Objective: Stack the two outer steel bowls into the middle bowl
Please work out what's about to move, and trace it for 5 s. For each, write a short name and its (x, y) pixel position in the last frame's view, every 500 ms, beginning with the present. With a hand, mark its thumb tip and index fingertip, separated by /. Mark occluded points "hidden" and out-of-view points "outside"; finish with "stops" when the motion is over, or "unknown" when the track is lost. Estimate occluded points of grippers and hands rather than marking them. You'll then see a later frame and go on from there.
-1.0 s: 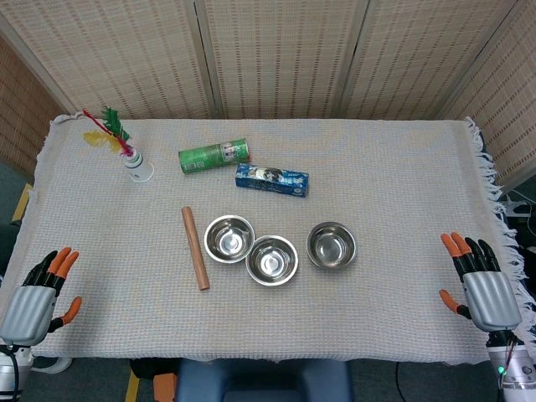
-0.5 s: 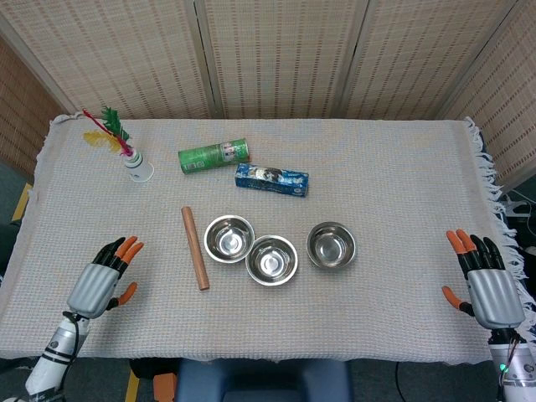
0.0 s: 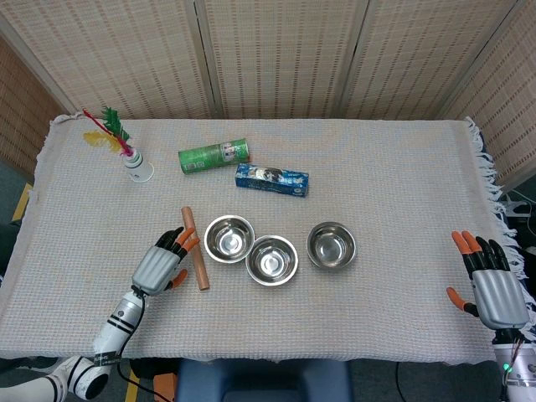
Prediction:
steel bowl: (229, 239) (229, 239) (229, 240) (243, 237) (261, 248) (271, 258) stops
steel bowl: (331, 245) (331, 245) (331, 245) (331, 245) (331, 245) (331, 245) (331, 245) (327, 238) (323, 229) (320, 222) (323, 220)
left robot hand: (185, 271)/(198, 240) (209, 266)/(219, 246) (217, 260)/(222, 248) (228, 259)/(233, 246) (243, 265)/(250, 252) (227, 270)/(240, 247) (177, 266)/(187, 235) (140, 257)/(146, 224) (126, 251)/(130, 218) (115, 246)/(118, 212) (108, 243)/(110, 209)
right robot hand: (448, 289)/(453, 233) (450, 292)/(455, 235) (452, 293)/(457, 236) (452, 293)/(460, 235) (455, 292)/(465, 234) (437, 292)/(439, 236) (385, 283)/(379, 250) (349, 273)/(341, 255) (339, 264)/(331, 248) (335, 250)/(327, 233) (330, 244)/(326, 232)

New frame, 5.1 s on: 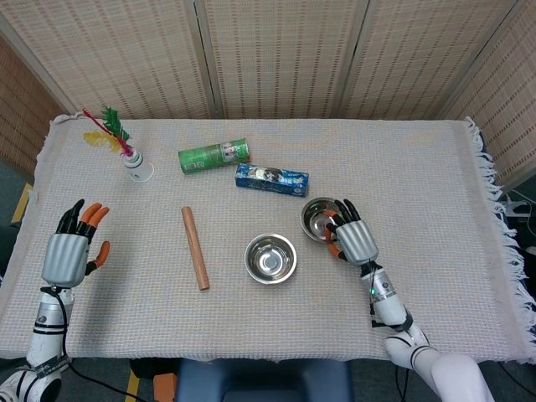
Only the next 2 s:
steel bowl: (324, 219) (299, 228) (267, 247) (270, 258) (270, 258)
left robot hand: (106, 243)/(108, 209) (95, 245)/(94, 210) (80, 248)/(77, 213) (85, 250)/(82, 215) (60, 286)/(49, 242)
right robot hand: (329, 244)/(326, 233) (307, 252)/(305, 241) (278, 269)/(276, 258) (295, 272)/(274, 241) (376, 274)/(366, 224)

